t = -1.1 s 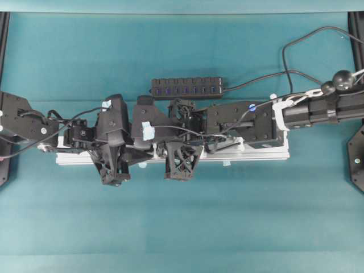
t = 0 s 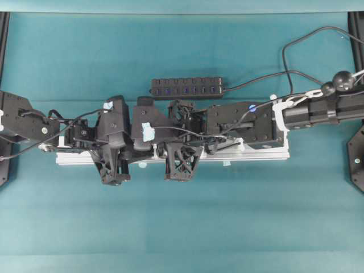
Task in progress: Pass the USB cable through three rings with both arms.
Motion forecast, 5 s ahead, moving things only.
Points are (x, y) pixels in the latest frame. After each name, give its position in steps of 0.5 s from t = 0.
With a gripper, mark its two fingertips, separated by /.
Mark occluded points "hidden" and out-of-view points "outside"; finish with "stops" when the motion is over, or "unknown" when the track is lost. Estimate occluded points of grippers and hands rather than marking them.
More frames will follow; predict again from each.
black USB cable: (273, 116) (273, 116) (270, 116) (267, 116) (263, 116) stops
robot's left gripper: (152, 147)/(153, 155) (152, 147)/(153, 155) (145, 148)/(145, 156) (132, 145)/(133, 153) (125, 142)/(125, 151) (120, 140)/(120, 149) stops
robot's right gripper: (158, 150)/(158, 148) (157, 152)/(158, 147) (169, 169)/(171, 132) (185, 165)/(187, 126) (217, 148)/(221, 109) (239, 143)/(243, 102) (249, 144)/(253, 103) stops

